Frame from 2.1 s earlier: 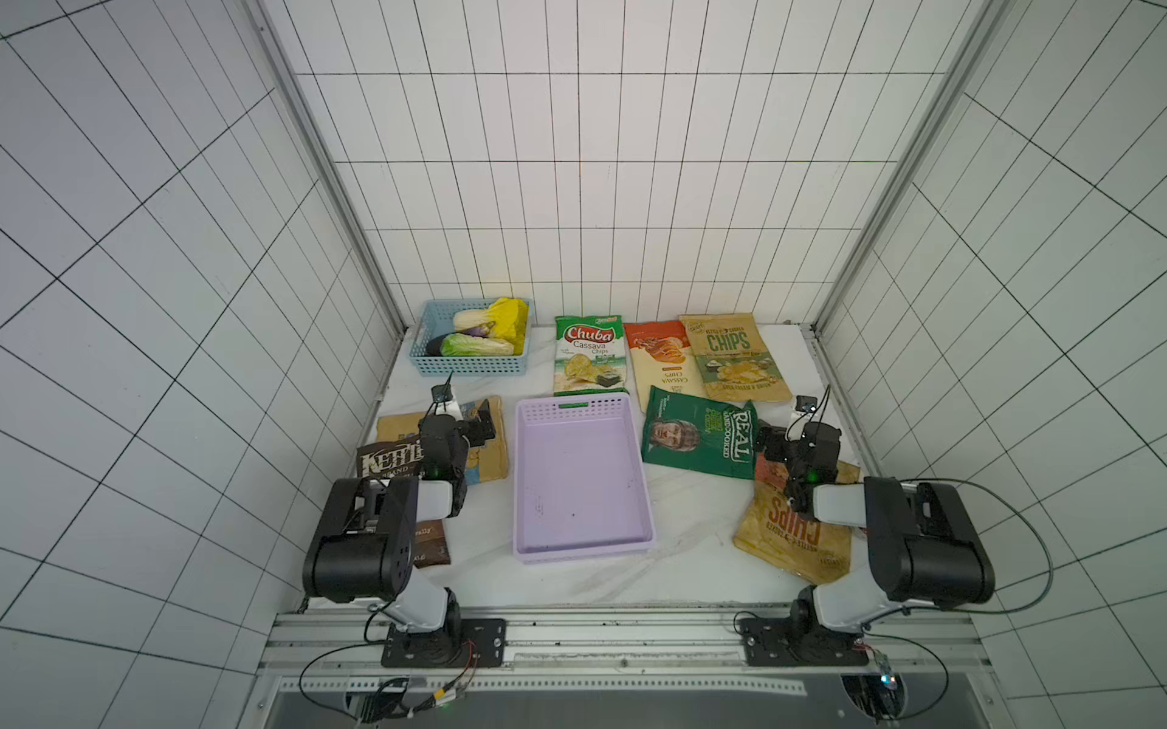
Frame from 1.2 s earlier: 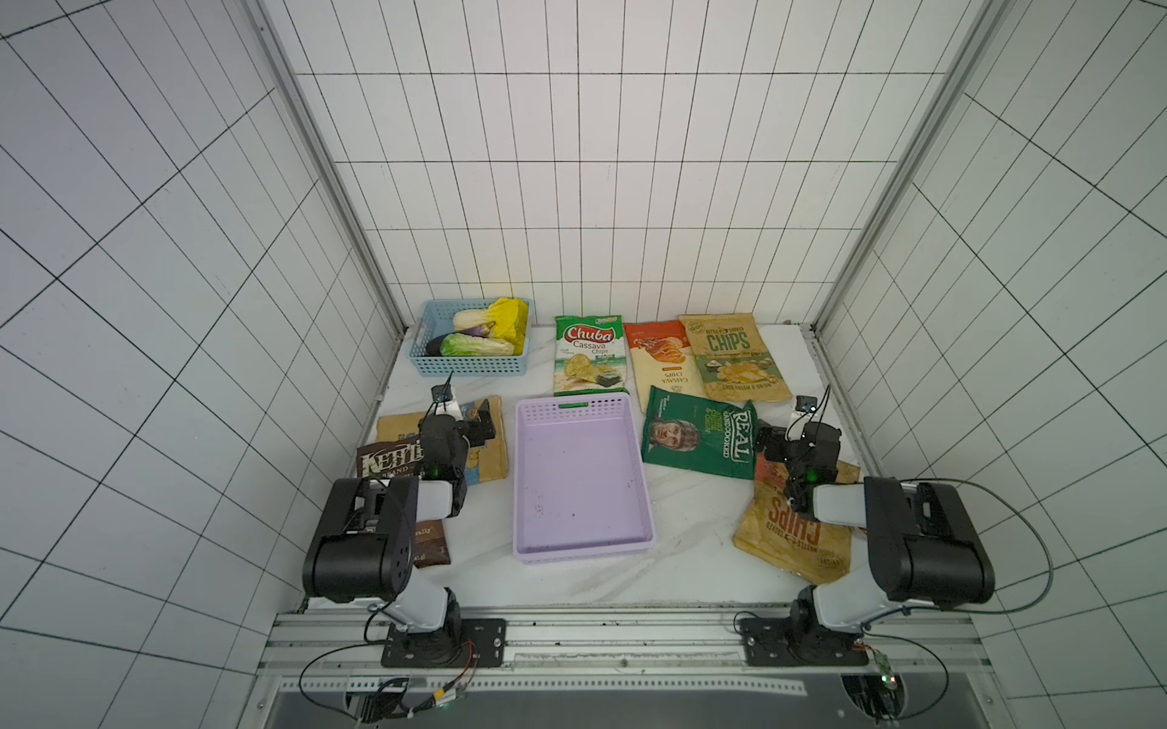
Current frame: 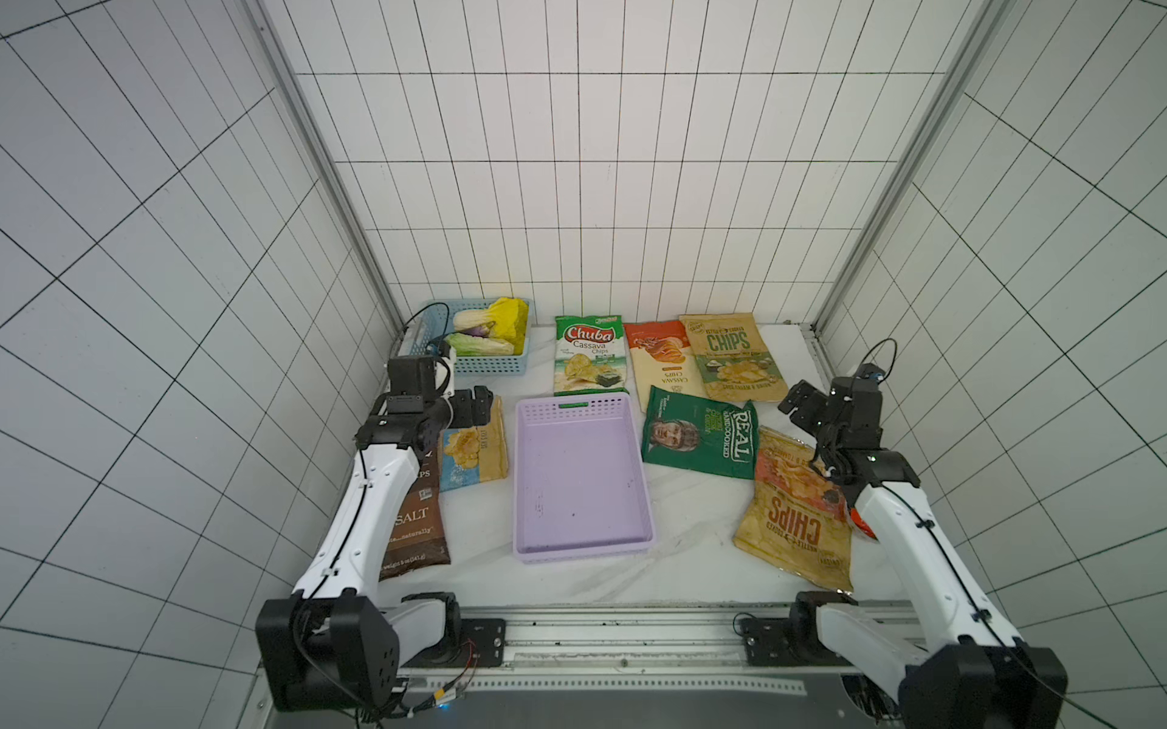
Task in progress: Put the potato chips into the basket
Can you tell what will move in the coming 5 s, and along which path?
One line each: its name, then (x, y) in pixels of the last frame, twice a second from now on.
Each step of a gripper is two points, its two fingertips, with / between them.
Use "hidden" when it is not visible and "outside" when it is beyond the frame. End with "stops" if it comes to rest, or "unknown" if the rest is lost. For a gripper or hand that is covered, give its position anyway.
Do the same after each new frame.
tan and red CHIPS bag: (799, 512) (799, 512) (799, 512) (799, 512) (799, 512) (798, 511) (793, 504) (790, 491) (773, 466) (700, 428) (608, 416)
robot's left gripper: (441, 401)/(487, 399) (456, 423)/(500, 422) (453, 423)/(499, 421) (452, 422)/(497, 421) (451, 422)/(496, 420) (450, 422)/(496, 420) (449, 422)/(495, 420) (449, 422)/(495, 420) (449, 422)/(495, 420) (447, 422)/(493, 420) (430, 424)/(477, 417)
robot's right gripper: (790, 391)/(832, 418) (758, 480)/(795, 486) (748, 484)/(774, 488) (745, 492)/(769, 496) (750, 496)/(766, 498) (759, 497)/(760, 497) (763, 489)/(764, 489) (777, 483)/(778, 483) (772, 456)/(773, 456) (683, 418)/(684, 418) (594, 419)/(595, 419)

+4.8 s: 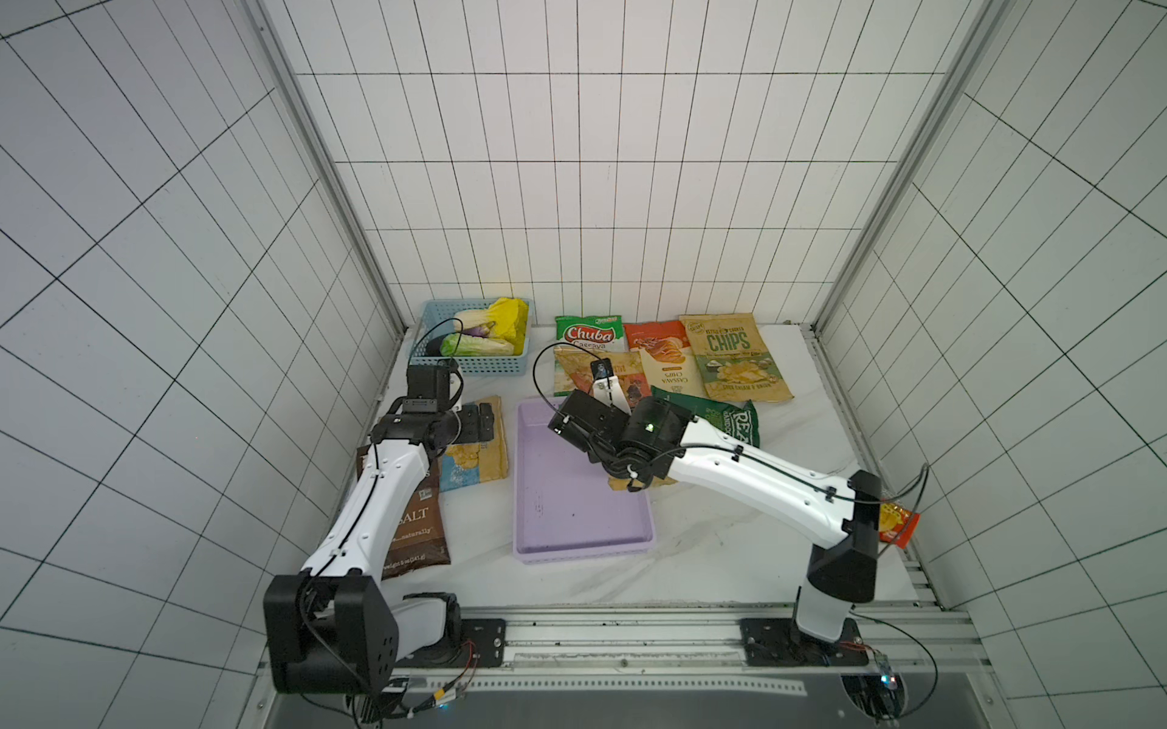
tan and red CHIPS bag: (618, 417) (587, 412) (590, 439) (591, 459) (591, 474) (586, 483) stops
robot's left gripper: (441, 423)/(487, 419) (417, 424)/(465, 416) (413, 423)/(462, 413) (413, 422)/(461, 413) (413, 422)/(461, 412) (413, 422)/(462, 412) (422, 421)/(470, 412) (449, 421)/(494, 418) stops
robot's right gripper: (615, 419)/(616, 419) (576, 416)/(577, 416) (577, 437)/(578, 437) (580, 451)/(581, 451) (580, 461)/(581, 461) (570, 463)/(586, 463) (580, 447)/(597, 444) (693, 422)/(707, 429) (750, 444)/(758, 451) stops

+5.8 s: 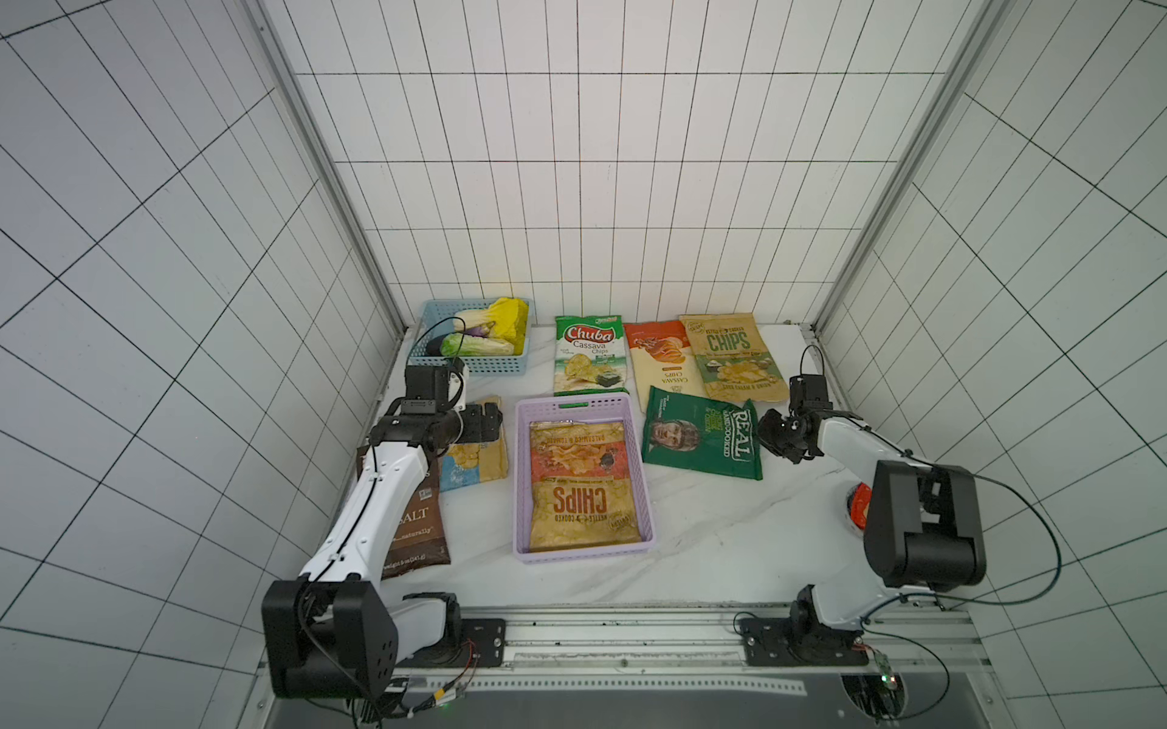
dark green REAL chips bag: (702, 434) (702, 434) (702, 434) (702, 434) (702, 434) (706, 432) (717, 421) (723, 395) (699, 391) (642, 414) (595, 447)
robot's left gripper: (452, 420)/(497, 418) (452, 420)/(497, 418) (452, 420)/(497, 418) (452, 420)/(497, 418) (452, 420)/(497, 418) (452, 420)/(497, 418) (452, 420)/(497, 418) (452, 420)/(497, 418) (456, 415)/(500, 417) (492, 364)/(527, 390) (534, 390)/(547, 438)
robot's right gripper: (761, 440)/(762, 440) (767, 407)/(777, 413) (759, 423)/(766, 430) (751, 424)/(760, 433) (751, 424)/(756, 429) (758, 419)/(758, 419) (749, 386)/(750, 386) (734, 349)/(735, 349) (712, 337)/(712, 337) (629, 374)/(629, 374) (584, 414)/(585, 413)

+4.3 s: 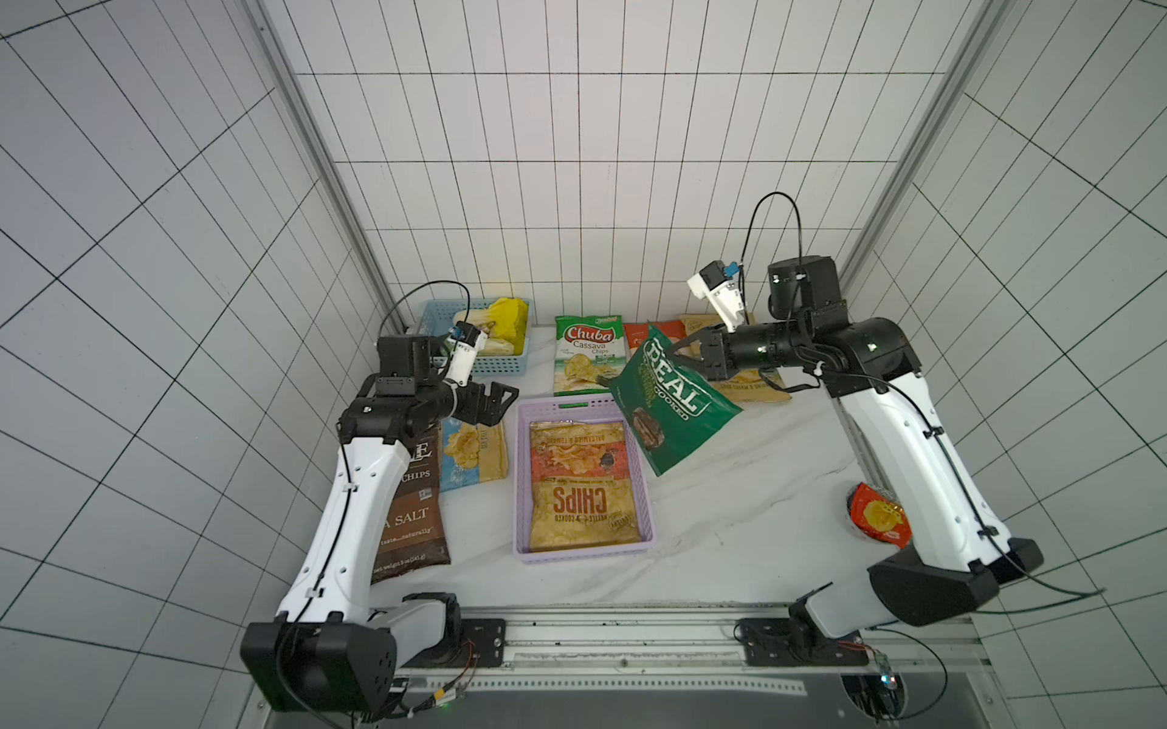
dark green REAL chips bag: (666, 401) (608, 433) (593, 464) (593, 470) (582, 475) (563, 461) (569, 465) (574, 475) (566, 479) stops
robot's left gripper: (472, 378)/(513, 393) (522, 375)/(542, 419) (546, 402)/(554, 449) (552, 409)/(559, 453) (556, 424)/(558, 433) (559, 420)/(559, 422) (564, 419)/(564, 421) (567, 423)/(567, 424) (567, 415)/(568, 419) (556, 401)/(573, 441) (559, 430)/(565, 449)
robot's right gripper: (665, 354)/(665, 353) (592, 399)/(593, 399) (580, 426)/(581, 426) (579, 434)/(580, 433) (577, 438)/(577, 437) (601, 430)/(613, 415) (640, 415)/(653, 404) (642, 425)/(643, 411) (631, 447)/(633, 431) (622, 456)/(629, 443) (625, 462)/(631, 448)

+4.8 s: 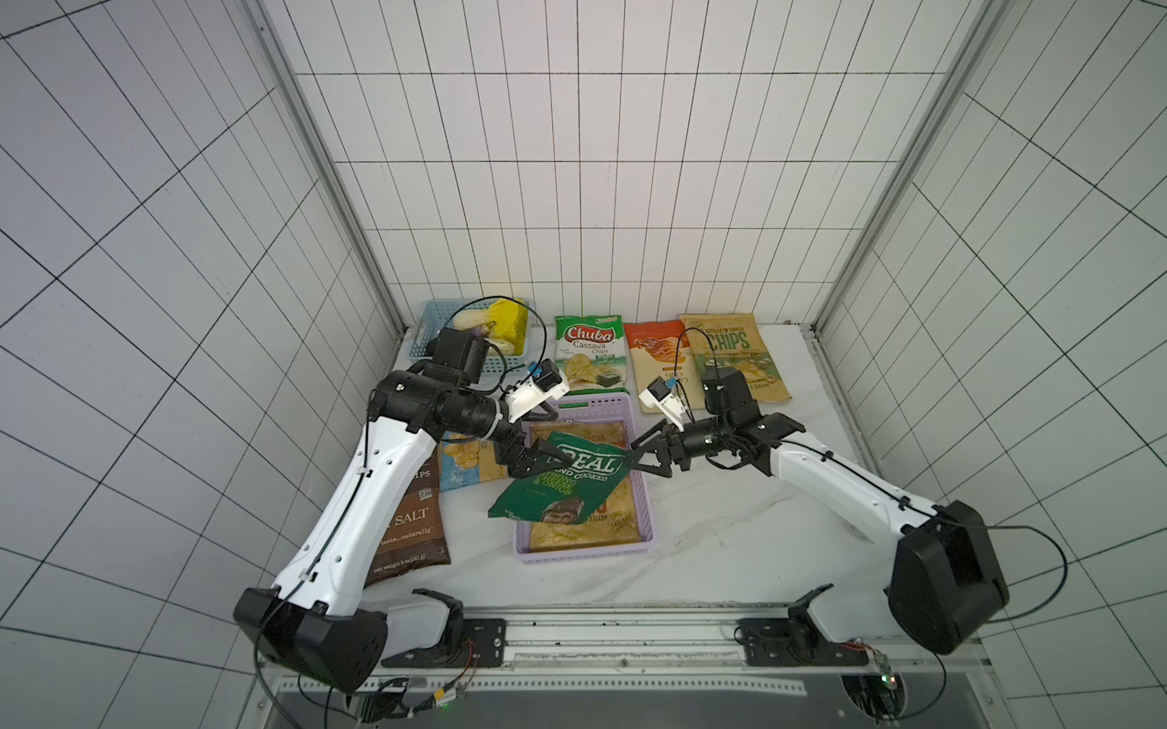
dark green REAL chips bag: (563, 481) (563, 481) (568, 478) (583, 473) (592, 489) (590, 503) (586, 482) (584, 472) stops
robot's left gripper: (556, 418)/(568, 460) (565, 438)/(565, 439) (566, 438)/(566, 440) (564, 438)/(565, 439) (557, 454)/(558, 455) (554, 482)/(555, 483) (548, 430)/(548, 431) (543, 421)/(551, 425) (478, 367)/(514, 374) (477, 399)/(508, 403) (486, 406)/(514, 410)
robot's right gripper: (624, 462)/(632, 447) (626, 462)/(632, 451) (632, 454)/(632, 453) (644, 443)/(644, 443) (642, 471)/(643, 470) (644, 474)/(644, 474) (629, 428)/(630, 428) (613, 417)/(626, 415) (624, 388)/(651, 385) (702, 389)/(729, 398) (743, 396)/(755, 418)

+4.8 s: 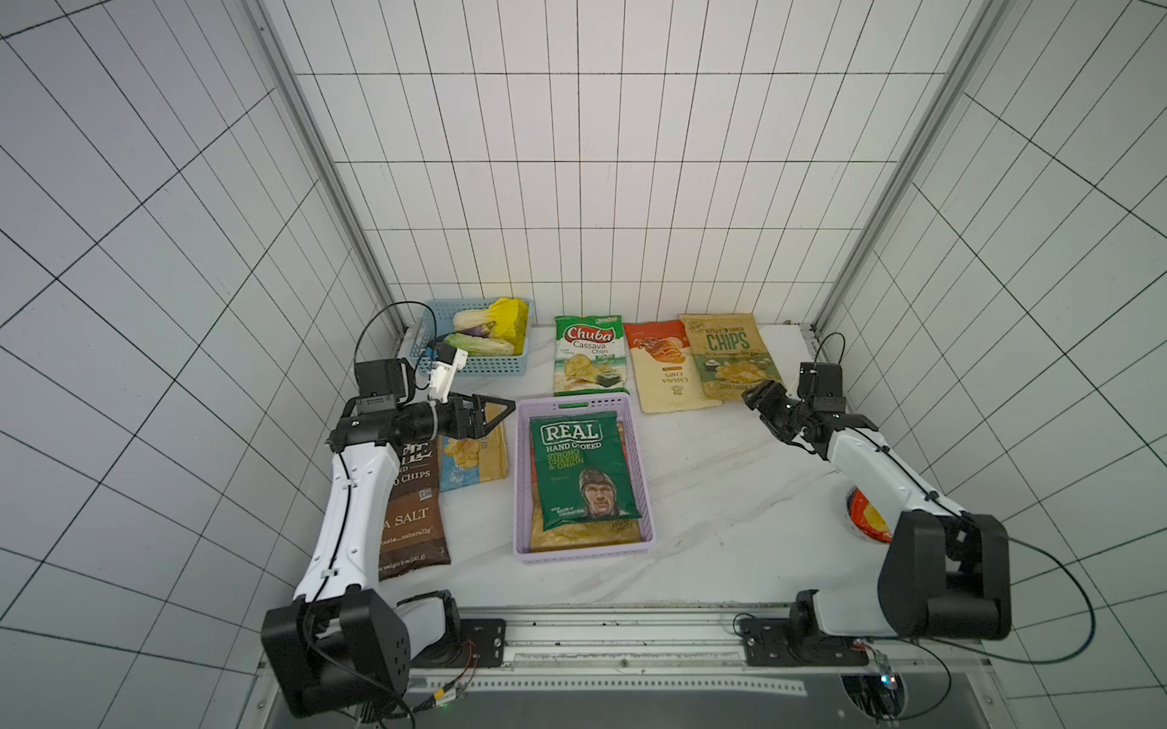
tan and green CHIPS bag: (735, 357) (733, 356) (732, 354) (732, 348) (728, 343) (708, 332) (641, 349) (590, 382) (576, 383) (574, 391) (572, 393)
robot's left gripper: (483, 402)/(511, 406) (490, 406)/(517, 410) (490, 404)/(517, 410) (490, 405)/(517, 410) (490, 405)/(517, 410) (487, 404)/(515, 408) (477, 403)/(510, 403) (474, 402)/(507, 402) (459, 401)/(495, 396) stops
robot's right gripper: (743, 394)/(760, 414) (741, 389)/(748, 411) (738, 386)/(741, 401) (744, 378)/(744, 379) (767, 318)/(767, 319) (729, 287)/(729, 287) (645, 313)/(646, 313) (591, 348)/(592, 348) (585, 342)/(586, 342) stops

